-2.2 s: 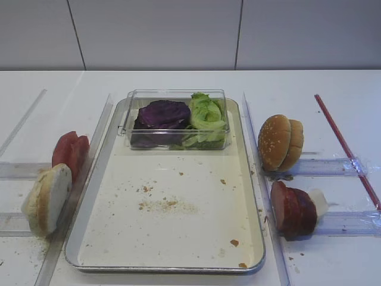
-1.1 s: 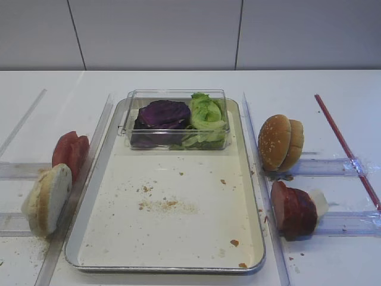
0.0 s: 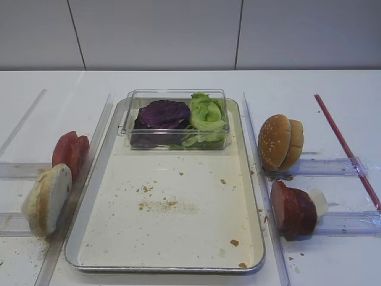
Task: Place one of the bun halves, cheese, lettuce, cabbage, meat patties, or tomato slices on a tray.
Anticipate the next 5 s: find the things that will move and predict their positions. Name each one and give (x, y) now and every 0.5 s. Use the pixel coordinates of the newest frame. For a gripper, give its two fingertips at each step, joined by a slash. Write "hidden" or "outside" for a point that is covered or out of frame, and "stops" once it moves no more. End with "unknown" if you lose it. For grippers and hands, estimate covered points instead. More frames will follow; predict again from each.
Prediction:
robot's left gripper: outside outside outside (7, 152)/(41, 158) (33, 168)/(64, 173) (52, 173)/(80, 172) (54, 183)/(79, 183) (45, 182)/(67, 183) (49, 183)/(57, 184) (52, 185)/(58, 185) (53, 186)/(59, 186)

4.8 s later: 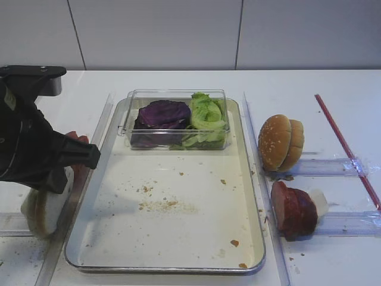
white bun half: (54, 200) (53, 195) (63, 189) (112, 179) (146, 168) (164, 169) (164, 167) (172, 185) (175, 183) (175, 186) (176, 190)
robot's left gripper: (53, 186)/(59, 186) (51, 180)/(57, 180) (56, 178)/(63, 178) (106, 170)/(111, 169) (132, 148)/(137, 147) (156, 155)/(161, 154) (155, 155)/(158, 153) (162, 172)/(165, 170) (167, 166)/(170, 164) (166, 174)/(169, 172) (163, 179)/(168, 176)

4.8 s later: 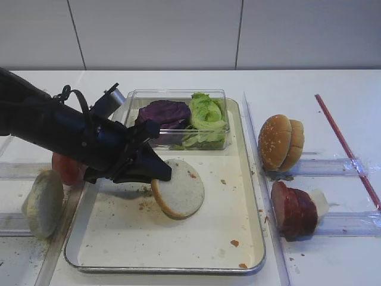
white bun half: (177, 188) (174, 192) (171, 196) stops
robot's left gripper: (165, 178)/(168, 176) (158, 183)/(171, 176) (152, 190)/(172, 181) (152, 180)/(172, 170) (140, 177)/(162, 171) (117, 167)/(141, 165) (65, 141)/(90, 146) outside/(22, 128) outside outside outside

